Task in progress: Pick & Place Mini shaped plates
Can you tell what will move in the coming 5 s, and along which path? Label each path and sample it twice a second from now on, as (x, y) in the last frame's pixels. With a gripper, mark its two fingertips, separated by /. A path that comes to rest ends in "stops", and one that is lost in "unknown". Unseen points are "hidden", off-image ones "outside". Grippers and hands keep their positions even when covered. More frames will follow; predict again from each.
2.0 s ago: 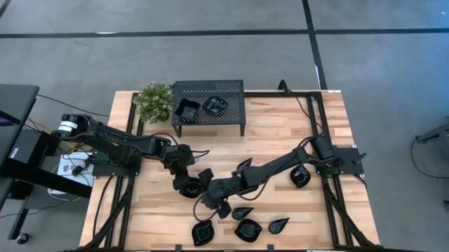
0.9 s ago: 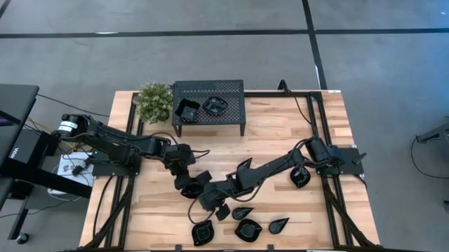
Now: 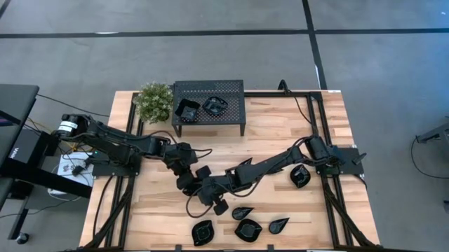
black leaf-shaped dish: (195, 189) (198, 196) (206, 167) (213, 117) (215, 105) stops
robot's left gripper: (194, 181)/(194, 183) (197, 176)/(197, 179) (189, 171)/(187, 175) (187, 174)/(184, 179) stops
robot's right gripper: (198, 194)/(198, 194) (201, 204)/(201, 203) (207, 175)/(207, 175) (211, 122)/(211, 121) (211, 108)/(211, 108) (209, 116)/(209, 112) (216, 161)/(215, 156) (220, 200)/(218, 195) (216, 231)/(214, 226) (212, 237)/(209, 233) (214, 238)/(211, 234)

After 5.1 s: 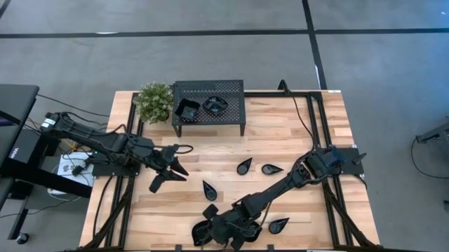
black leaf-shaped dish: (203, 233) (202, 229) (201, 223) (202, 203) (214, 141) (215, 105) stops
robot's right gripper: (214, 238)/(211, 234) (213, 232)/(209, 229) (209, 230)/(209, 230) (206, 216)/(206, 216) (215, 148)/(214, 148) (213, 114)/(213, 114) (211, 117)/(211, 113) (217, 180)/(216, 174) (243, 238)/(242, 232) (244, 248)/(245, 239) (246, 242)/(247, 234)

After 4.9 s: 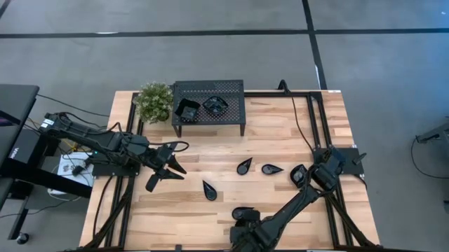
black leaf-shaped dish: (248, 229) (246, 226) (227, 219) (219, 146) (216, 109) (215, 103) stops
robot's right gripper: (246, 242)/(247, 234) (244, 238)/(244, 236) (226, 229)/(225, 228) (211, 154)/(211, 154) (211, 111)/(211, 111) (210, 107)/(210, 107) (209, 110)/(211, 107) (231, 152)/(232, 148) (252, 188)/(253, 184) (278, 182)/(280, 179) (290, 182)/(293, 180)

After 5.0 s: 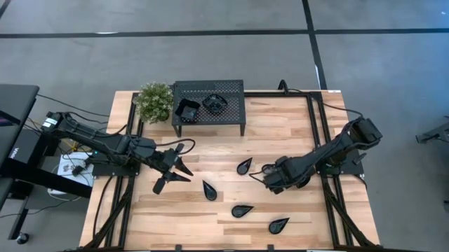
black leaf-shaped dish: (300, 176) (301, 176) (274, 167) (248, 159) (227, 121) (215, 99) (215, 101) stops
robot's left gripper: (193, 176)/(191, 181) (193, 176)/(191, 181) (193, 176)/(191, 181) (190, 183)/(188, 188) stops
robot's right gripper: (290, 182)/(293, 180) (291, 179)/(294, 178) (291, 180)/(291, 180) (250, 170)/(250, 170) (220, 118)/(220, 118) (218, 109)/(218, 108) (218, 111)/(218, 108) (224, 162)/(224, 158) (246, 176)/(245, 173) (245, 178)/(244, 175) (243, 175)/(243, 171)

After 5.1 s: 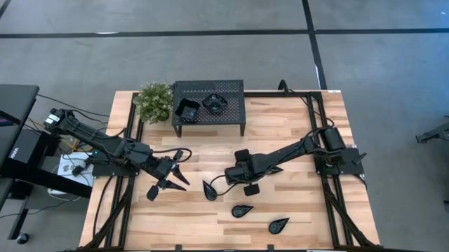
black teardrop dish: (243, 166) hidden hidden hidden hidden hidden hidden (238, 106) stops
robot's left gripper: (189, 185)/(186, 190) (189, 185)/(186, 190) (189, 185)/(186, 190) (189, 185)/(186, 190) (190, 185)/(187, 190) (190, 185)/(187, 190) (190, 185)/(187, 190) (191, 181)/(189, 186) (194, 176)/(192, 181) stops
robot's right gripper: (242, 174)/(241, 171) (242, 171)/(241, 168) (242, 172)/(241, 169) (242, 171)/(241, 168) (240, 166)/(240, 166) (237, 126)/(237, 126) (237, 113)/(237, 113) (238, 112)/(237, 109) (235, 123)/(234, 120) (263, 166)/(263, 162) (266, 181)/(266, 174)

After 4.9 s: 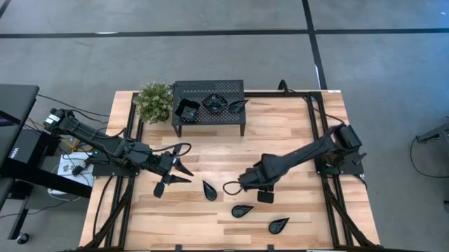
black teardrop dish: hidden hidden (272, 168) hidden hidden (237, 104) stops
robot's right gripper: (265, 184)/(265, 177) (266, 177)/(267, 170) (265, 174)/(265, 172) (239, 163)/(239, 163) (234, 117)/(233, 116) (234, 109)/(234, 108) (233, 114)/(232, 111) (234, 165)/(233, 162) (236, 216)/(235, 210) (238, 220)/(237, 212) (238, 222)/(236, 216)

